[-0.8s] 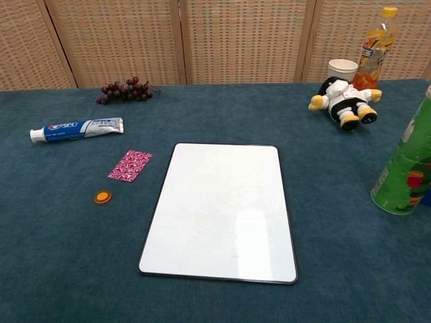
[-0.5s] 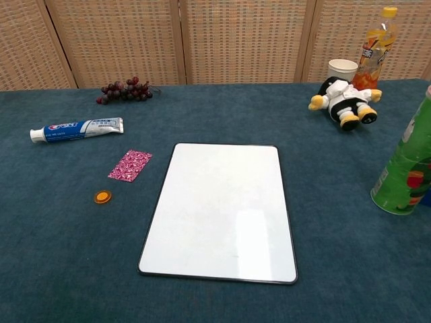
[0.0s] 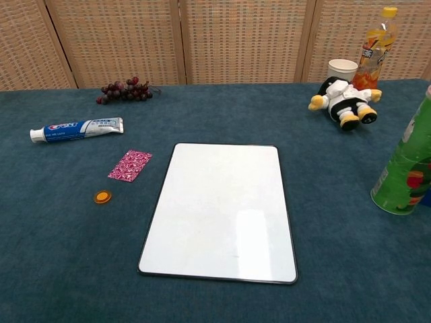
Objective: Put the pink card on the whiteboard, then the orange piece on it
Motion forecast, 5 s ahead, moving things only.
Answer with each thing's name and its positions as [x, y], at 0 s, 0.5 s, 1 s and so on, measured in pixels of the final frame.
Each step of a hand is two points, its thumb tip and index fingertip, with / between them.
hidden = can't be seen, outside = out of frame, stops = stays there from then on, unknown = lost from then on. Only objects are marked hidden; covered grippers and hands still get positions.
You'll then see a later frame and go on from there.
pink patterned card: [130, 166] [130, 166] [130, 166] [130, 166] [130, 166] [130, 166] [130, 166] [128, 164] [127, 159] [136, 154] [172, 155]
five-fingered robot hand: outside [63, 157]/[101, 105] [106, 162]/[137, 129] [112, 179]/[143, 145] [114, 181]/[145, 148] [117, 183]/[146, 150] [117, 184]/[145, 151] [112, 179]/[138, 149] [110, 169]/[132, 144] [124, 160]/[133, 142] [159, 161]/[170, 141]

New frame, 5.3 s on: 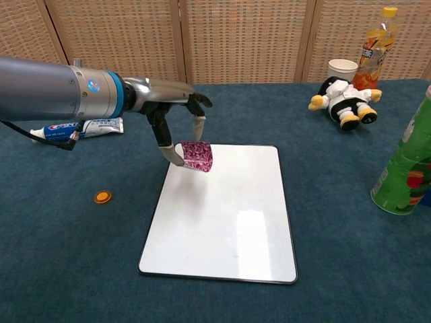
pink patterned card: [197, 156] [213, 181] stops
round orange piece: [102, 196] [102, 196] [102, 196] [102, 196] [102, 196] [102, 197] [100, 196] [119, 182] [172, 152] [200, 166] [212, 169]
five-fingered robot hand: [183, 164]/[197, 141] [182, 172]/[223, 117] [121, 187]/[160, 142] [88, 199]/[113, 175] [87, 203]/[109, 185] [90, 207]/[109, 189] [92, 206]/[108, 190] [113, 190]/[126, 177] [166, 160]/[178, 147] [196, 174]/[205, 162] [204, 181]/[226, 145]

